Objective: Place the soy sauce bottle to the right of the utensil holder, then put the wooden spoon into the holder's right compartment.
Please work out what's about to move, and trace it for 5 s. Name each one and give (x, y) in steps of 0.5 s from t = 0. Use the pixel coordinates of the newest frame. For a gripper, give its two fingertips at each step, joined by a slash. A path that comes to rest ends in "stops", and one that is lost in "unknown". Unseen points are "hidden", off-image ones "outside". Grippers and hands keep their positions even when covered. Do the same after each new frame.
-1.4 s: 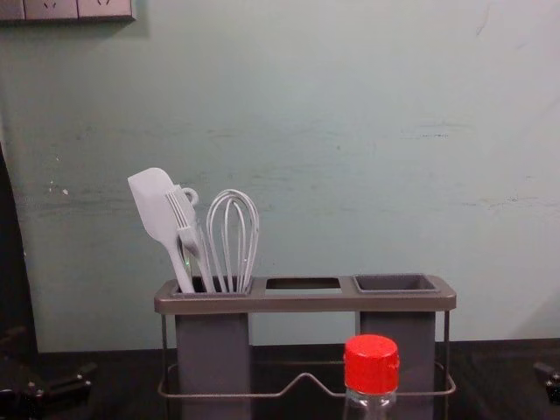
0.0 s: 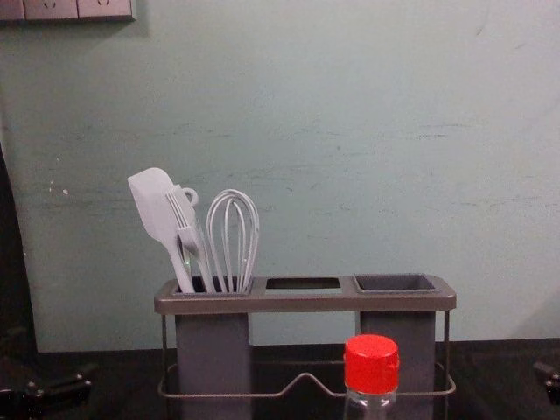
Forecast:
soy sauce bottle with red cap: (370, 394) (370, 394) (370, 394) (370, 394) (370, 394) (370, 394) (370, 394) (370, 394) (377, 386) (413, 366) (527, 370)
right gripper: (539, 370)/(558, 337) outside outside outside (441, 418)/(532, 380) (368, 407)/(462, 359) (308, 388)/(398, 346) (308, 367)/(376, 338) (325, 348)/(388, 325) (364, 289)/(428, 274) (496, 287)/(535, 277)

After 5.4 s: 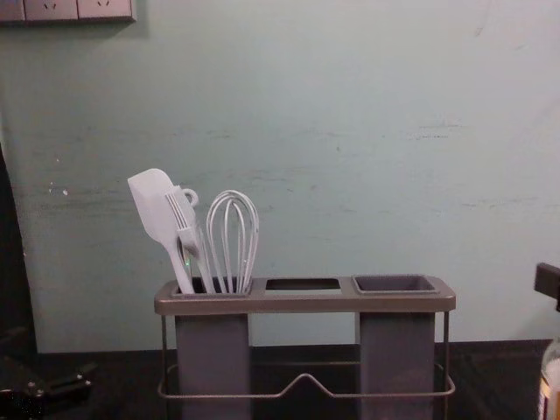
soy sauce bottle with red cap: (556, 372) (526, 360) (502, 354) (492, 355) (491, 356) (491, 358) (495, 359) stops
right gripper: (541, 277)/(558, 269) (498, 277)/(530, 266) (470, 276)/(505, 266) (463, 277)/(497, 268) (468, 283)/(505, 272) (477, 283)/(523, 270) (472, 271)/(536, 252) (449, 297)/(521, 267) (416, 388)/(494, 345) (454, 400)/(536, 372) outside

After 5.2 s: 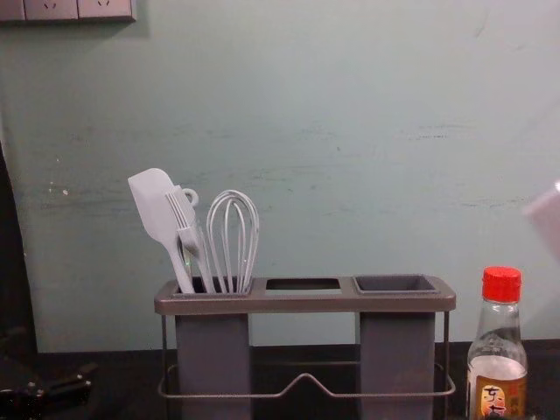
wooden spoon: hidden hidden hidden hidden hidden hidden hidden hidden hidden (487, 333) (512, 226)
right gripper: outside outside outside outside outside outside outside outside outside (403, 302)/(477, 267) (429, 179)/(519, 150)

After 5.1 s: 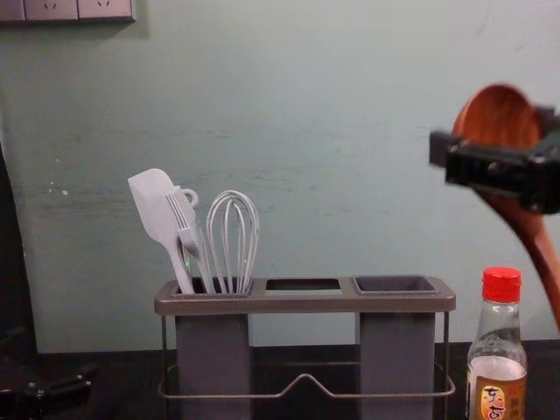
wooden spoon: (518, 199) (523, 177) (522, 179) (457, 144) (403, 120) (388, 129) (397, 168) (399, 215) (400, 244) (397, 259) (389, 281)
right gripper: (436, 148)/(529, 121) (444, 129)/(538, 100) (444, 131)/(537, 102) (384, 78)/(469, 52) (339, 44)/(418, 23) (336, 52)/(413, 37) (354, 89)/(431, 77) (358, 137)/(435, 123) (359, 167)/(437, 153) (364, 142)/(445, 130) (373, 65)/(460, 58)

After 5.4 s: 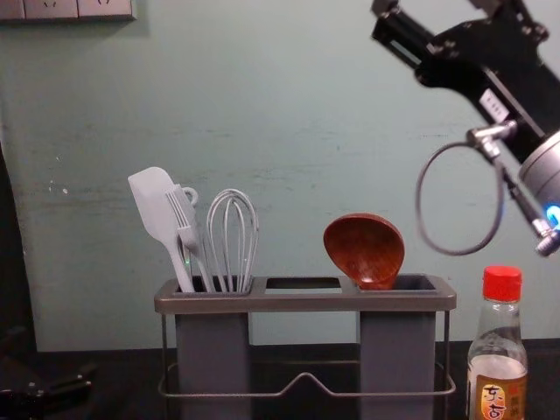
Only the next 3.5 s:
right gripper: (380, 3)/(473, 0) (468, 0)/(556, 0) (556, 127)/(558, 101) outside outside (550, 318)/(558, 293) stops

